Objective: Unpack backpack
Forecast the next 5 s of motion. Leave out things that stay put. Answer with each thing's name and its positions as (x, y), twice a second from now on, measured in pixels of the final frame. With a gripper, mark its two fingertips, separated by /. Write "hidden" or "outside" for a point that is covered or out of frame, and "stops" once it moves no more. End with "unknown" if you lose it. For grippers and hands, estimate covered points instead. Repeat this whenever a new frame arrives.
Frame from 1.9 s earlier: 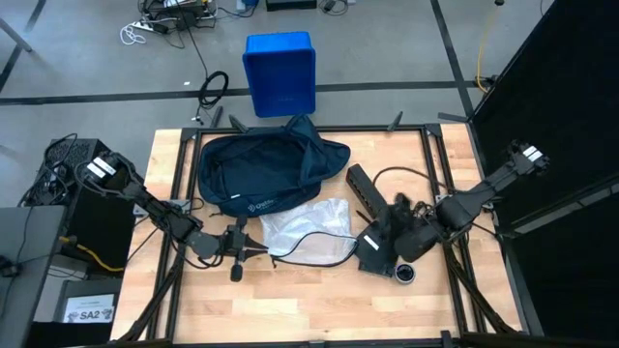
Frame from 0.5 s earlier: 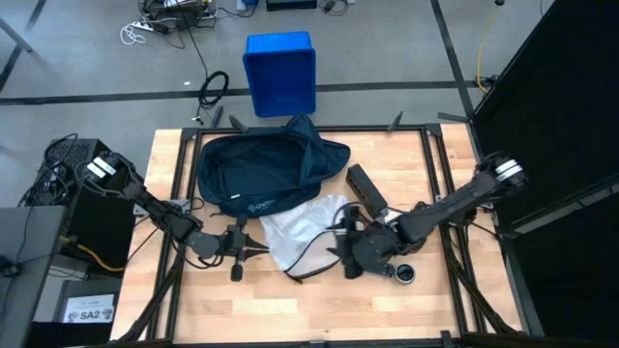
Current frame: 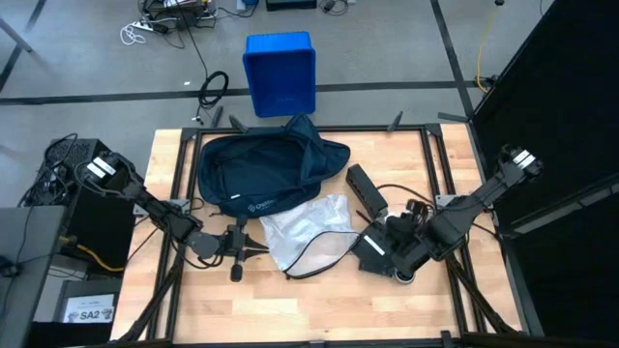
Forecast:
black pen: hidden hidden hidden hidden hidden (333, 260) (331, 255) (329, 250) stops
robot's right gripper: (389, 235)/(392, 226) (405, 247)/(410, 236) (408, 242)/(411, 236) (407, 236)/(407, 236) (356, 266)/(356, 266) (335, 258)/(335, 258) (328, 245)/(328, 242) (352, 257)/(351, 245) (383, 231)/(385, 224) (402, 211)/(406, 205) (397, 237)/(399, 232)

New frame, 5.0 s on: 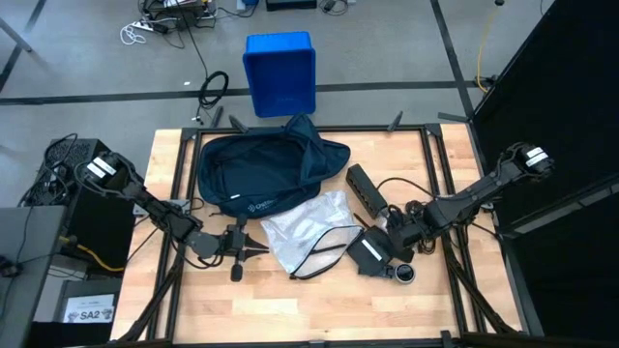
small white charger: (382, 222) (382, 222) (383, 222) (375, 230) (368, 238) hidden hidden hidden hidden hidden hidden
robot's left gripper: (269, 250)/(269, 251) (269, 250)/(269, 251) (269, 250)/(269, 251) (269, 250)/(269, 251) (269, 250)/(269, 251) (269, 250)/(269, 251) (269, 250)/(269, 251) (269, 250)/(269, 251) (269, 250)/(269, 251) (289, 269)/(289, 269) (318, 273)/(318, 274)
robot's right gripper: (397, 237)/(399, 232) (386, 229)/(393, 219) (387, 230)/(396, 220) (389, 234)/(394, 228) (384, 239)/(388, 232) (338, 253)/(340, 245) (325, 246)/(329, 232) (326, 262)/(325, 248) (322, 267)/(320, 257) (321, 259)/(320, 250) (324, 258)/(324, 250)

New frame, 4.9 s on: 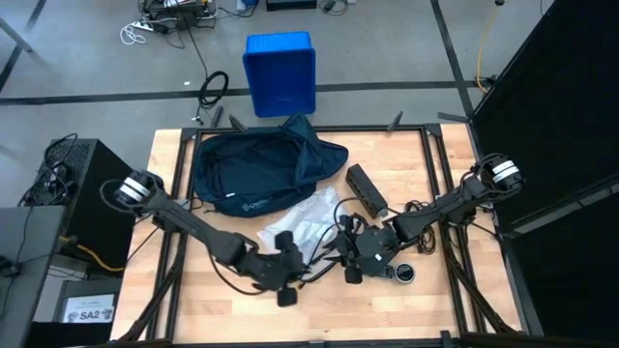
robot's left gripper: (311, 270)/(311, 270) (326, 278)/(326, 278) (307, 249)/(307, 249) (311, 264)/(313, 270) (306, 254)/(311, 279) (301, 250)/(308, 272) (280, 227)/(291, 248) (281, 219)/(292, 238) (281, 219)/(291, 238) (286, 222)/(286, 223) (291, 213)/(291, 213)

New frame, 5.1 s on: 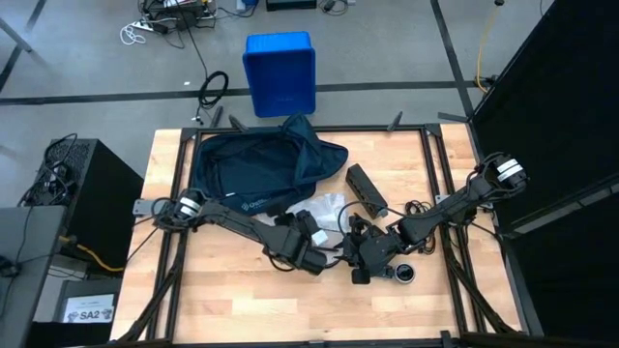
white mesh zipper pouch: (306, 231) (306, 232) (305, 233) (305, 234) (305, 234) (306, 234) (301, 231) (298, 230) stops
black pen: (321, 248) (321, 249) (319, 251) (317, 253) (317, 254) (317, 253) (310, 248) (307, 247) (304, 247) stops
black pen: hidden hidden hidden (307, 239) (306, 239) (306, 239) (301, 235) (301, 234) (297, 235) (292, 235) (291, 234)
robot's left gripper: (291, 215)/(291, 215) (302, 220)/(302, 220) (307, 236)/(307, 236) (299, 227)/(299, 227) (302, 228)/(302, 228) (303, 223)/(303, 223) (293, 223)/(293, 223) (294, 211)/(294, 211) (296, 210)/(296, 210) (283, 208)/(283, 208) (282, 208)/(282, 208)

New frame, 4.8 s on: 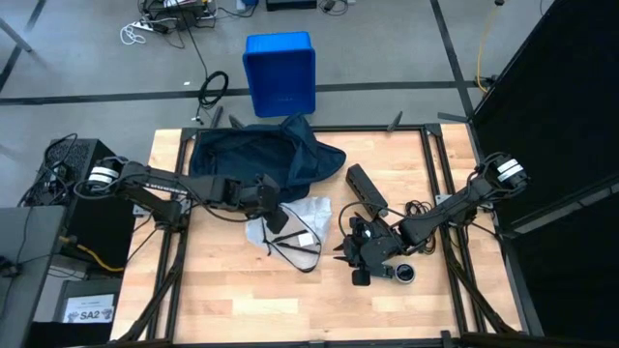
white mesh zipper pouch: (292, 230) (298, 223) (304, 215) (310, 208) (311, 206) (312, 204) (314, 203) stops
black pen: (299, 248) (300, 246) (301, 243) (302, 240) (301, 238) (301, 235) (300, 234) stops
black pen: (289, 236) (294, 230) (300, 224) (305, 218) (304, 216) (303, 214) stops
small white charger: (306, 240) (309, 241) (313, 242) (316, 243) (314, 240) (312, 237) (313, 238) (311, 233) stops
robot's left gripper: (281, 208)/(281, 208) (290, 206)/(290, 206) (308, 200)/(308, 200) (314, 195)/(314, 195) stops
robot's right gripper: (334, 257)/(334, 252) (334, 256)/(334, 251) (332, 250)/(332, 246) (330, 253)/(330, 249) (326, 266)/(326, 261) (325, 276)/(324, 270) (321, 269)/(318, 260) (320, 254)/(313, 248) (324, 238)/(316, 232) (321, 225)/(320, 225) (317, 232)/(317, 232)

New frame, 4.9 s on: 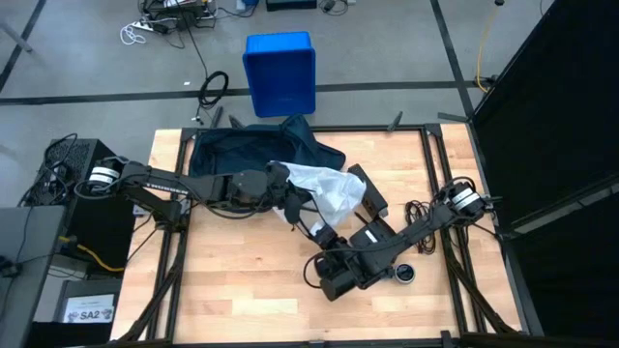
white mesh zipper pouch: (318, 198) (311, 206) (304, 213) (294, 215) (285, 212) (284, 213) (286, 213) (289, 214) stops
black pen: (303, 227) (296, 238) (290, 249) (282, 253) (273, 252) (266, 255) (265, 257) (267, 259) stops
black pen: (303, 208) (294, 225) (286, 242) (274, 250) (261, 246) (258, 246) (260, 247) (263, 248) stops
small white charger: (316, 229) (309, 236) (302, 243) (293, 245) (285, 241) (285, 242) (286, 242) (289, 243) (292, 243) stops
robot's left gripper: (316, 193)/(316, 193) (316, 195)/(316, 195) (302, 208)/(302, 208) (276, 215)/(276, 215) (272, 221)/(272, 221) (273, 224)/(273, 224) (276, 228)/(276, 228) (282, 228)/(282, 228) stops
robot's right gripper: (318, 231)/(318, 231) (317, 234)/(317, 234) (318, 238)/(318, 238) (319, 240)/(319, 240) (319, 241)/(319, 241) (315, 258)/(315, 258) (285, 286)/(282, 278) (303, 262)/(299, 253) (310, 250)/(308, 246) (312, 252)/(312, 252) (310, 255)/(310, 255)

